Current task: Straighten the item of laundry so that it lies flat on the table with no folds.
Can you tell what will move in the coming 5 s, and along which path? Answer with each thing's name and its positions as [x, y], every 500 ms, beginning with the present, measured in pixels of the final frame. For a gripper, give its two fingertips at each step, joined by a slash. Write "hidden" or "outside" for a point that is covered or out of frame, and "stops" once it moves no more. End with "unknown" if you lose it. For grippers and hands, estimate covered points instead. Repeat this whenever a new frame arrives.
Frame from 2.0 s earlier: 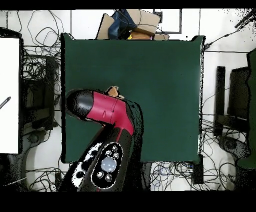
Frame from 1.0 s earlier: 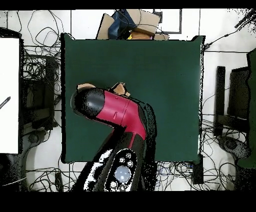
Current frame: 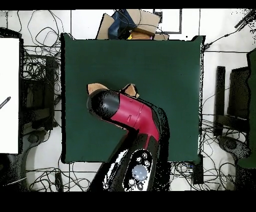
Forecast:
tan cloth: [115, 103] [125, 106] [127, 106] [128, 104] stops
gripper: [118, 101]/[118, 101] [128, 104]/[129, 105] [131, 104]/[132, 105] [124, 102]/[133, 105] [123, 102]/[131, 104] [122, 102]/[131, 104] [123, 101]/[132, 103] [128, 97]/[136, 99] [128, 97]/[136, 99] [124, 99]/[132, 101] [121, 102]/[129, 104]

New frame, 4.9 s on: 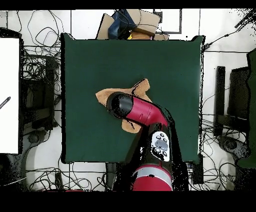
gripper: [122, 101]/[129, 103] [123, 104]/[131, 107] [127, 106]/[135, 108] [126, 106]/[133, 109] [124, 107]/[132, 109] [123, 104]/[131, 106] [124, 100]/[132, 102] [125, 101]/[133, 104] [124, 104]/[132, 106] stops

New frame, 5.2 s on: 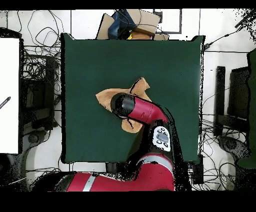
tan cloth: [128, 104] [128, 104] [127, 103] [122, 100] [123, 99] [125, 98] [124, 100] [120, 101] [117, 101] [117, 100] [120, 98]
gripper: [126, 104]/[129, 105] [127, 104]/[128, 104] [125, 103]/[125, 103] [119, 101]/[120, 101] [122, 98]/[122, 98] [126, 101]/[127, 101] [125, 103]/[125, 103] [120, 104]/[120, 104] [116, 104]/[116, 104] [117, 103]/[118, 103] [122, 101]/[122, 101]

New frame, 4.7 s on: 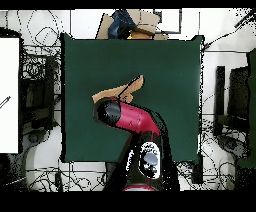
tan cloth: [118, 100] [122, 97] [122, 96] [122, 96] [122, 95] [121, 94] stops
gripper: [119, 102]/[119, 103] [122, 98]/[123, 98] [119, 93]/[127, 95] [119, 93]/[127, 95] [119, 94]/[127, 96] [118, 94]/[126, 95] [113, 94]/[121, 95] [114, 93]/[122, 94] [116, 93]/[123, 94] [119, 93]/[119, 93] [119, 93]/[119, 93]

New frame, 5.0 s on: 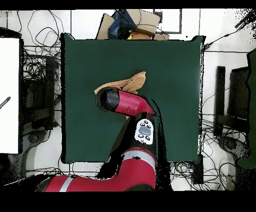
tan cloth: [120, 93] [128, 94] [135, 94] [135, 94] [131, 94] [125, 99] [125, 102] [128, 102] stops
gripper: [119, 93]/[119, 93] [129, 93]/[129, 93] [136, 92]/[136, 92] [135, 91]/[135, 91] [130, 91]/[131, 91] [122, 97]/[122, 97] [123, 101]/[124, 101] [126, 101]/[126, 101] [127, 101]/[128, 101] [127, 101]/[135, 103] [127, 102]/[136, 104]

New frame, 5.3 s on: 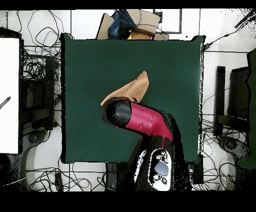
tan cloth: [129, 102] [129, 102] [129, 102] [134, 100] [139, 99] [140, 99] [139, 99] [138, 99] [139, 98] [142, 98] [143, 98]
gripper: [123, 102]/[132, 104] [112, 102]/[120, 103] [111, 102]/[118, 102] [119, 101]/[126, 102] [126, 98]/[133, 100] [126, 98]/[133, 100] [122, 98]/[129, 99] [116, 98]/[121, 99] [124, 95]/[124, 95] [131, 97]/[131, 97] [132, 99]/[132, 99]

